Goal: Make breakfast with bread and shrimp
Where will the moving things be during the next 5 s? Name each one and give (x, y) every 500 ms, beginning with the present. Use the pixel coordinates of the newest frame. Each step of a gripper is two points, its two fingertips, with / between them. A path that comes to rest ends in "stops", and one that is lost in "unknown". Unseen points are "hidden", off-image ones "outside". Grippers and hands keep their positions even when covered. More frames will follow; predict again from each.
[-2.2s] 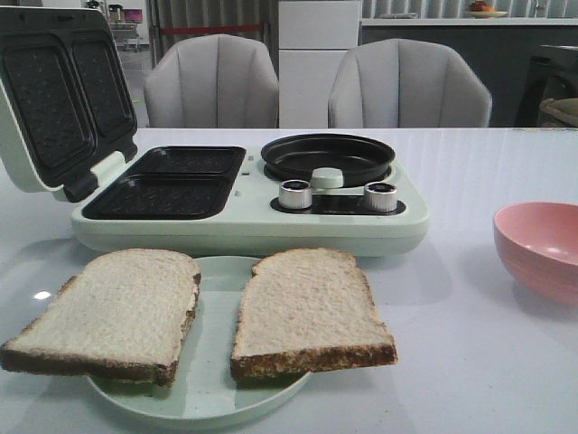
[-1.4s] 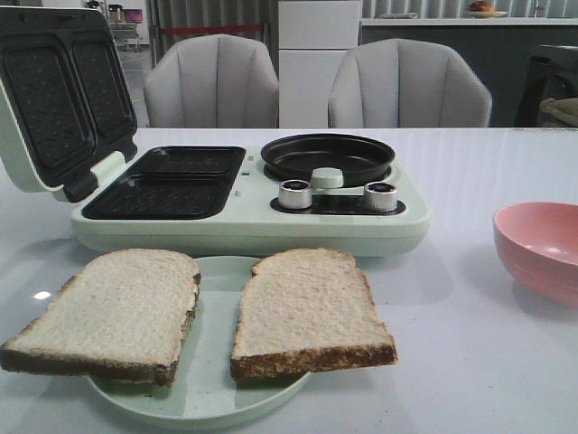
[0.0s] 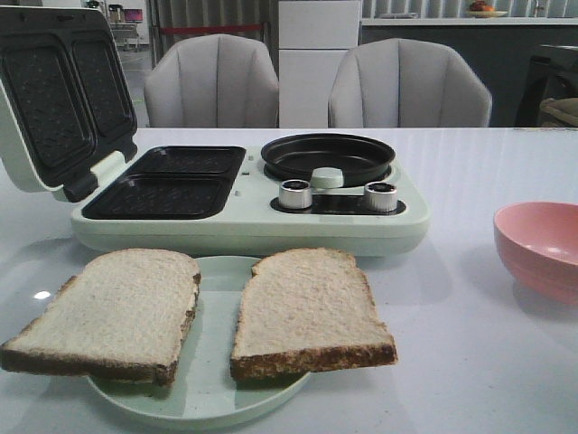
bread slice: (110, 313) (110, 313) (110, 313) (110, 313) (110, 313) (110, 313) (114, 300) (129, 227) (152, 101) (169, 77) (185, 115)
robot's left gripper: outside outside outside outside (8, 263)/(9, 358) (67, 286)/(60, 376) (65, 300)/(64, 338) (16, 161)/(24, 192) outside/(53, 5) (98, 39)/(107, 62) (136, 71)/(143, 89)

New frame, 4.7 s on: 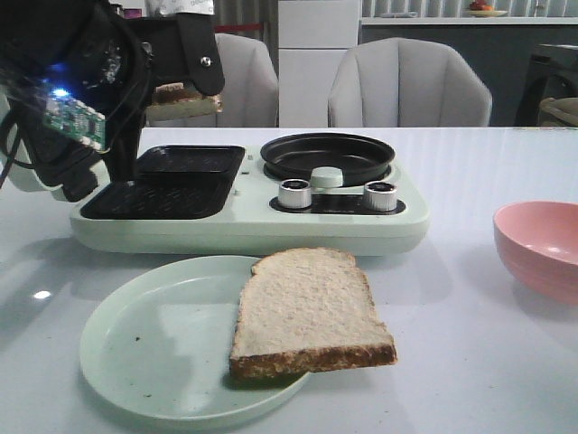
bread slice: (173, 101) (193, 124) (185, 134) (187, 149) (190, 158) stops
robot's left gripper: (114, 57)/(121, 78) (152, 85)/(157, 101) (147, 91)/(155, 118) (150, 90)/(160, 129) (131, 48)/(145, 94) (11, 25)/(56, 62) outside stops
robot's right gripper: outside outside outside outside outside outside outside outside (463, 211)/(521, 261) (363, 323)/(418, 362) (338, 320)/(362, 340)

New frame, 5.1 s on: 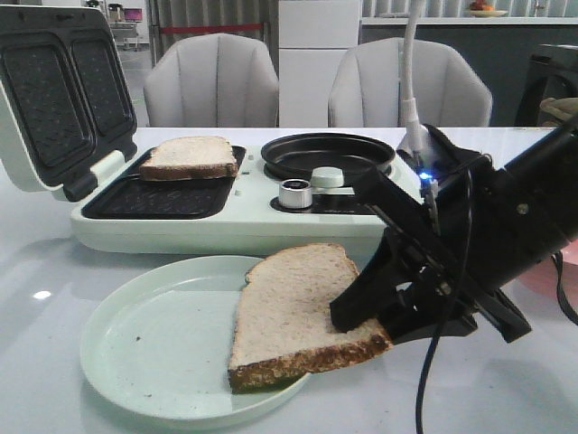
bread slice: (304, 316) (272, 148) (152, 82) (145, 174) (157, 184) stops
robot's right gripper: (337, 319)/(360, 338) (297, 104)/(316, 130) (170, 57)/(190, 80) (154, 132)/(186, 166) (200, 55)/(239, 92) outside outside outside stops

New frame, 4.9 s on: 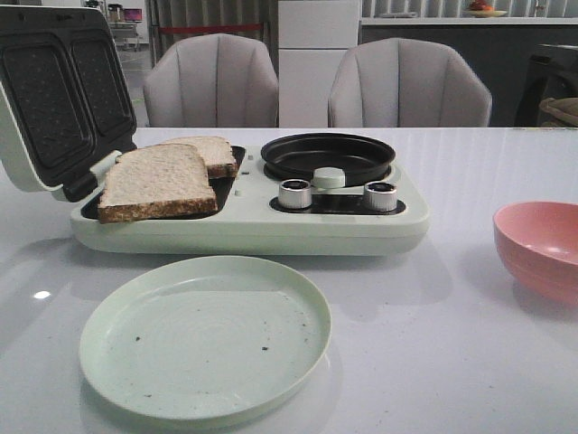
mint green sandwich maker lid: (60, 99) (60, 99) (106, 125) (164, 157) (162, 149) stops

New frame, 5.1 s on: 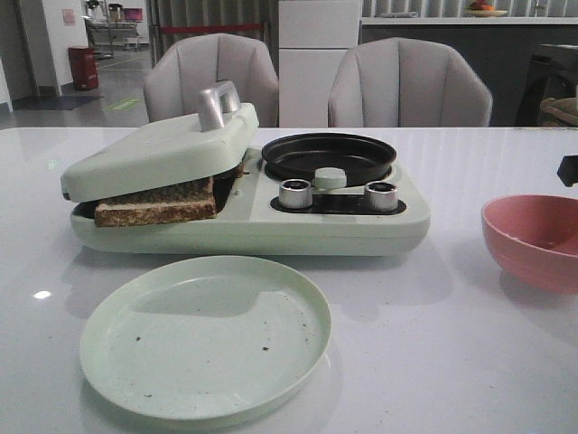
pink bowl: (545, 242) (483, 159) (421, 75) (369, 6) (356, 2) hidden (341, 24) (385, 17) (432, 10) (483, 69) (538, 180)
shrimp: hidden hidden hidden hidden (365, 16) hidden (343, 69) (332, 109) (320, 152) (314, 171) (314, 171)

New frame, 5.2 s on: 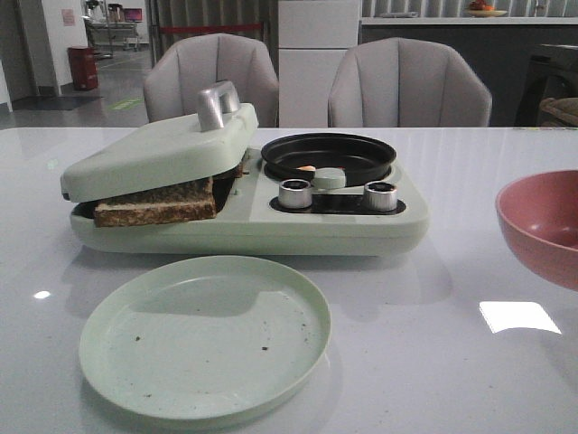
pink bowl: (562, 229) (554, 266) stops

